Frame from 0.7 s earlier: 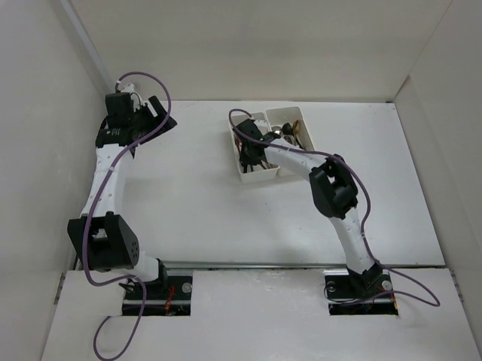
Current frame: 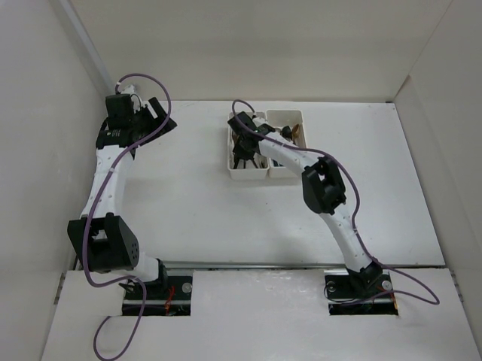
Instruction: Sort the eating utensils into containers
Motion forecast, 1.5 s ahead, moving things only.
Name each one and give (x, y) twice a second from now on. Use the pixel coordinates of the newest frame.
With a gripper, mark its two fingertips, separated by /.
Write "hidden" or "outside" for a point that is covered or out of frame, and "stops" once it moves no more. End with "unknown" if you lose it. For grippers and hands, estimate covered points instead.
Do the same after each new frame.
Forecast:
robot's left gripper: (157, 133)/(175, 124) (156, 133)/(174, 123) (137, 134)/(161, 123) (124, 134)/(151, 122)
robot's right gripper: (239, 156)/(240, 157) (239, 123)/(260, 127) (399, 103)/(424, 121) (411, 115)/(433, 136)

